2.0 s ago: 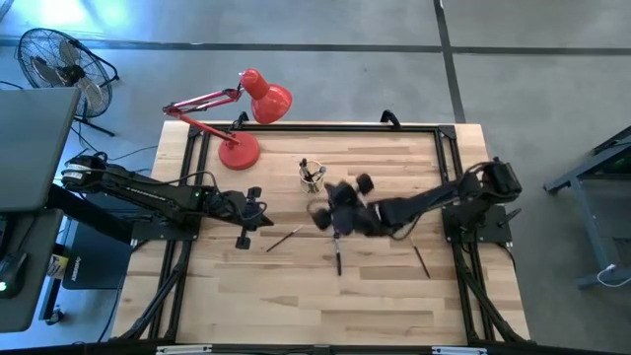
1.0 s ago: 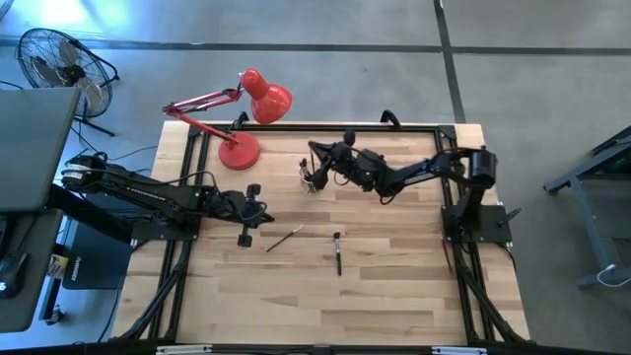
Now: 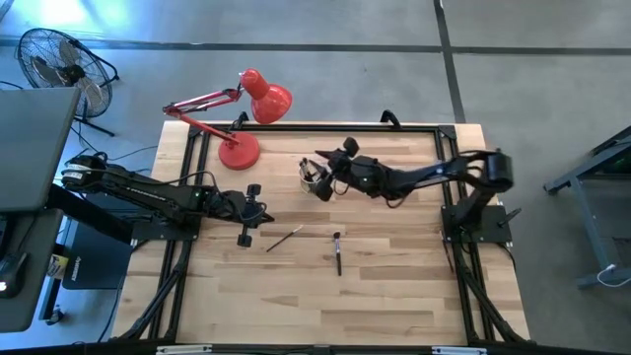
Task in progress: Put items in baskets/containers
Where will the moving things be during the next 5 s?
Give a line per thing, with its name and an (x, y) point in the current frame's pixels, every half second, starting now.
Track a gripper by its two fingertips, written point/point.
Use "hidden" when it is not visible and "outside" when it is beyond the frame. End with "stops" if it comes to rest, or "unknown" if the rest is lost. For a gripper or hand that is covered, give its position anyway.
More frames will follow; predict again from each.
robot's right gripper: (310, 160)/(315, 152) (345, 190)/(349, 185) (384, 240)/(384, 240) (422, 251)/(424, 250) (439, 256)/(448, 254) (439, 254)/(449, 251) (436, 254)/(445, 252) (425, 257)/(431, 256) (415, 269)/(416, 268) (413, 250)/(413, 250) (438, 250)/(438, 250)

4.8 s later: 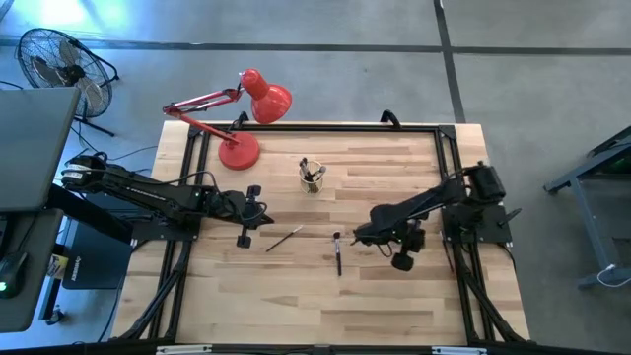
thin brown-handled brush: (446, 252) (446, 253) hidden hidden (421, 244) (418, 238) hidden hidden hidden hidden hidden
robot's right gripper: (425, 246)/(425, 246) (447, 254)/(447, 254) (455, 254)/(455, 254) (444, 254)/(444, 254) (423, 247)/(423, 247) (410, 236)/(410, 236) (408, 240)/(414, 240) (405, 223)/(416, 225) (411, 216)/(422, 217) (415, 218)/(426, 217) (401, 262)/(404, 257)

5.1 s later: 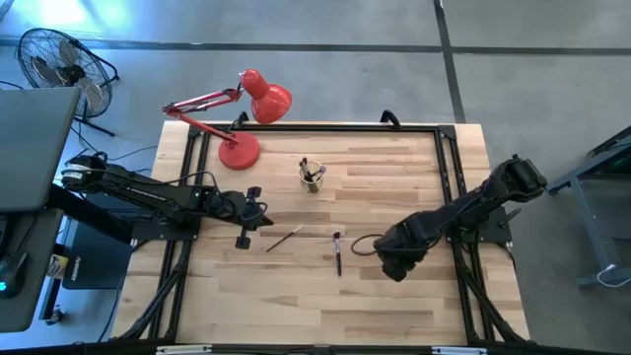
thin brown-handled brush: hidden (411, 222) (411, 222) (411, 222) (411, 222) (411, 222) (411, 221) (392, 229) (376, 234) (371, 232) (365, 230)
robot's right gripper: (408, 265)/(411, 262) (415, 237)/(415, 237) (417, 182)/(417, 182) (400, 205)/(401, 206) (411, 216)/(417, 219) (413, 220)/(418, 223) (408, 223)/(413, 225) (393, 225)/(393, 225) (370, 235)/(370, 235) (365, 230)/(365, 230) (363, 226)/(363, 226)

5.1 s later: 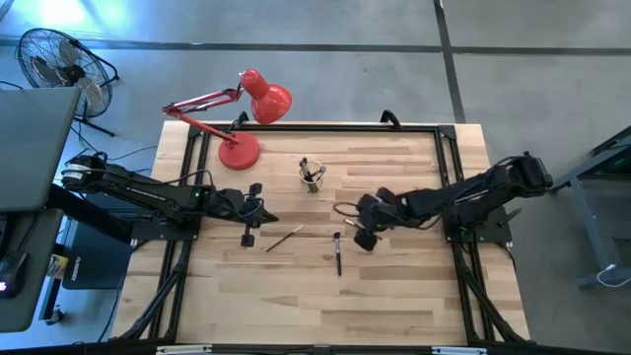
thin brown-handled brush: (364, 230) (364, 230) (364, 230) (364, 230) (364, 230) (364, 228) (359, 223) hidden (312, 159) hidden (310, 173)
robot's right gripper: (359, 221)/(359, 221) (327, 191)/(327, 191) (343, 206)/(344, 204) (345, 220)/(347, 214) (347, 221)/(349, 216) (343, 217)/(343, 217) (336, 203)/(336, 203) (300, 170)/(300, 170) (298, 146)/(298, 146) (303, 157)/(303, 157) (307, 164)/(311, 159)

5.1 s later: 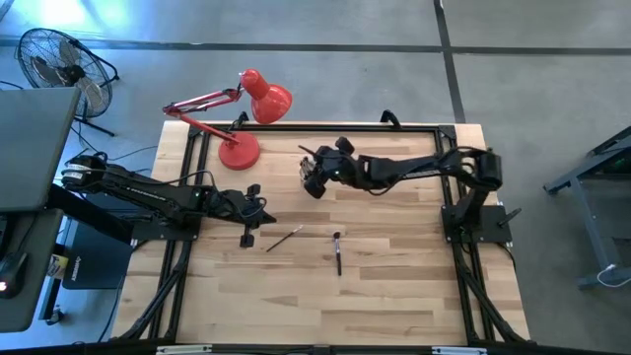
thin silver-tipped brush: (285, 239) (285, 239) (285, 239) (285, 239) (285, 239) (285, 239) (286, 234) (286, 232) (287, 226) (296, 194) (312, 160)
robot's left gripper: (276, 221)/(276, 221) (277, 221)/(277, 221) (284, 218)/(283, 221) (296, 212)/(298, 222) (302, 213)/(306, 223) (300, 216)/(304, 224) (299, 219)/(302, 227) (300, 225)/(300, 225) (309, 221)/(309, 221) (313, 192)/(313, 192) (321, 144)/(321, 144)
robot's right gripper: (308, 163)/(313, 157) (345, 190)/(346, 189) (364, 232)/(364, 231) stops

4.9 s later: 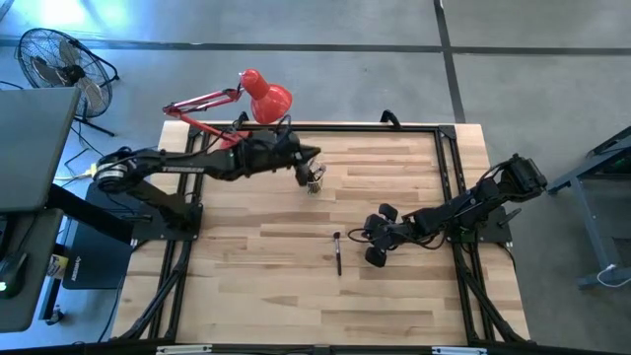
robot's left gripper: (321, 151)/(321, 151) (324, 142)/(324, 142) (324, 162)/(324, 162) (321, 167)/(322, 170) (325, 163)/(329, 174) (313, 208)/(313, 209) (287, 220)/(287, 220) (273, 216)/(273, 216) (268, 212)/(268, 212) stops
robot's right gripper: (361, 236)/(361, 235) (361, 236)/(361, 235) (361, 236)/(361, 235) (361, 236)/(361, 235) (361, 236)/(361, 236) (361, 236)/(361, 236) (357, 235)/(357, 234) (349, 229)/(350, 228) (320, 210)/(320, 210) (334, 222)/(336, 221) (334, 234)/(341, 229)

